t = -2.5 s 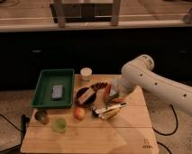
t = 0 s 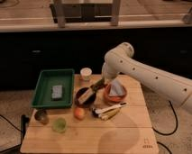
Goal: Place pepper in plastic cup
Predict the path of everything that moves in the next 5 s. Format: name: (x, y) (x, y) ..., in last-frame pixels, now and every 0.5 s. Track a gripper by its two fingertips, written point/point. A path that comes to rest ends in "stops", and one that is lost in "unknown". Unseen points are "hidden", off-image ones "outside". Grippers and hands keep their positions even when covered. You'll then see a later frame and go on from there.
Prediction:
long green pepper: (95, 87) (95, 86) (81, 93) (74, 101) (68, 109) (61, 117) (59, 122) (57, 125) (57, 125) (59, 126) (59, 127)
robot's right gripper: (104, 80)/(103, 79) (99, 82)/(99, 80) (84, 89)/(83, 88) (75, 96)/(74, 95) (68, 104)/(67, 103) (64, 110)/(62, 109) (60, 115)/(59, 115) (60, 119)/(56, 118) (66, 121)/(50, 115) (69, 121)/(48, 114) (69, 121)/(48, 114)

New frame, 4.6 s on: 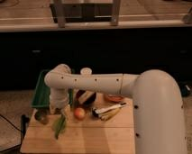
long green pepper: (60, 126) (59, 127) (61, 128) (63, 128) stops

